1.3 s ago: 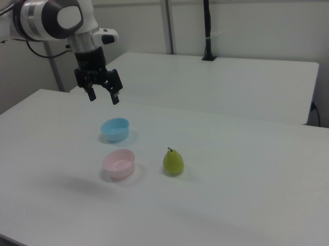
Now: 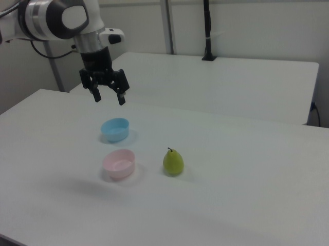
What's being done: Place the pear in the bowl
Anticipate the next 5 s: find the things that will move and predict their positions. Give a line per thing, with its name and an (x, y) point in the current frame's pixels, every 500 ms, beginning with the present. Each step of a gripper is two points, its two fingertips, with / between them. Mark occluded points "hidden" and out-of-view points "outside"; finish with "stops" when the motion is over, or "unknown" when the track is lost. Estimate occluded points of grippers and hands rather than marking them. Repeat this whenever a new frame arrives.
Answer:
green pear: (173, 162) (173, 162) (173, 162) (173, 162) (174, 162) (172, 157) (168, 141) (161, 126) (120, 116) (118, 135) (116, 151)
gripper: (123, 104)/(101, 101) (147, 109)/(121, 107) (173, 121)/(148, 119) (186, 148)/(163, 145) (187, 161)/(163, 159) (185, 163)/(167, 162) (183, 158)/(165, 157) (172, 127)/(152, 126) (131, 119)/(114, 117) (118, 140)/(103, 138) (124, 152)/(109, 150)

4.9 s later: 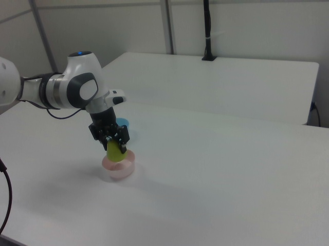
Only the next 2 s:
green pear: (116, 150) (117, 156) (118, 160) (120, 161) (121, 161)
gripper: (124, 152)/(109, 149) (125, 158)/(110, 155) (127, 160)/(112, 158) (128, 160)/(112, 158) (128, 151)/(111, 149)

